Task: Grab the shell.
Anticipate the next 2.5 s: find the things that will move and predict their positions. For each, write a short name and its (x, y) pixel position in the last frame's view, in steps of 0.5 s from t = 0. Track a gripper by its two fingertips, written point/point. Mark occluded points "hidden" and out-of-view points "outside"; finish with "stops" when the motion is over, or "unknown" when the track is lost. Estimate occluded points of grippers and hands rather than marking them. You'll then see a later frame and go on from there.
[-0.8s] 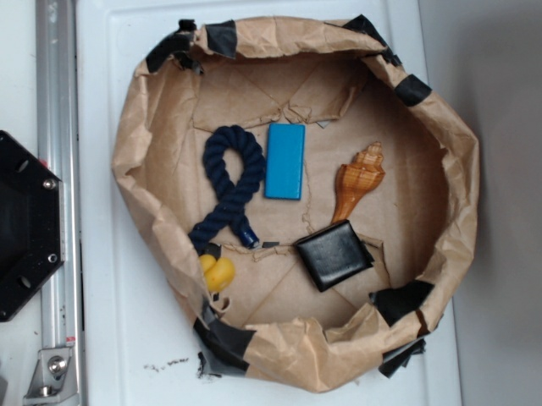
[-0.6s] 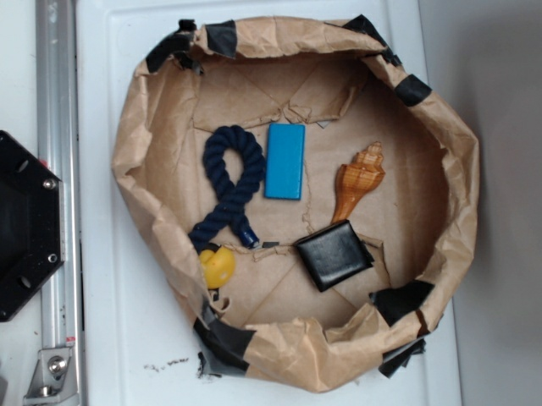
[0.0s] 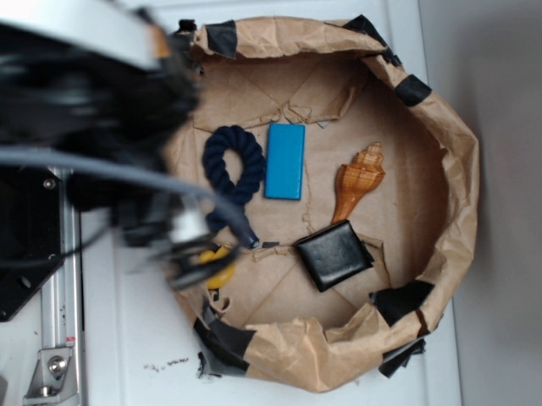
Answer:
orange spiral seashell: (358, 179) (356, 180) (346, 182) (336, 183) (326, 185) (318, 154)
robot gripper: (174, 106)/(135, 186) (347, 103)/(311, 182) (339, 121)/(323, 184) (331, 139)/(334, 186) (324, 156)/(346, 188) (322, 127)/(340, 157)

